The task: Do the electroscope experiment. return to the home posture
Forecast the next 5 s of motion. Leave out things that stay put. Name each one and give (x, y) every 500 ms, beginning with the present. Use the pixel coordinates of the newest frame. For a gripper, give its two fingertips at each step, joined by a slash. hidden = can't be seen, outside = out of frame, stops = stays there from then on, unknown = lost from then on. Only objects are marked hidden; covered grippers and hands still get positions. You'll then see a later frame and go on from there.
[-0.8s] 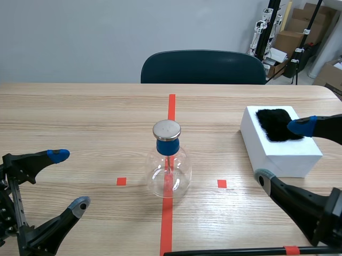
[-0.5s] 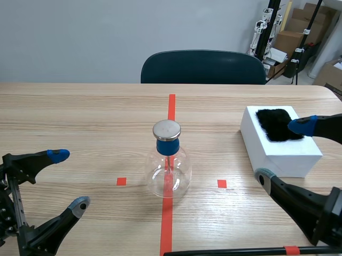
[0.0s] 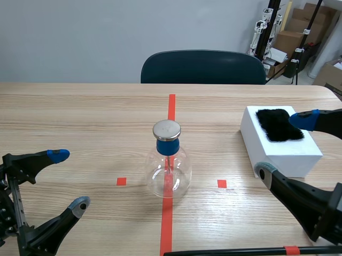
robot's left gripper: (69, 158)/(86, 198) (69, 158)/(86, 198) (69, 158)/(86, 198) (57, 149)/(78, 178) (45, 132)/(72, 164) (55, 122)/(92, 154) (66, 135)/(106, 171) (63, 139)/(106, 177) (60, 158)/(103, 196) (64, 160)/(107, 199) (64, 160)/(107, 199)
robot's right gripper: (262, 168)/(292, 124) (262, 168)/(292, 125) (277, 183)/(308, 138) (322, 207)/outside (324, 212)/outside outside/(340, 187) outside/(338, 200) outside/(319, 195) (270, 247)/(315, 162) (266, 221)/(318, 148) (266, 221)/(318, 148)

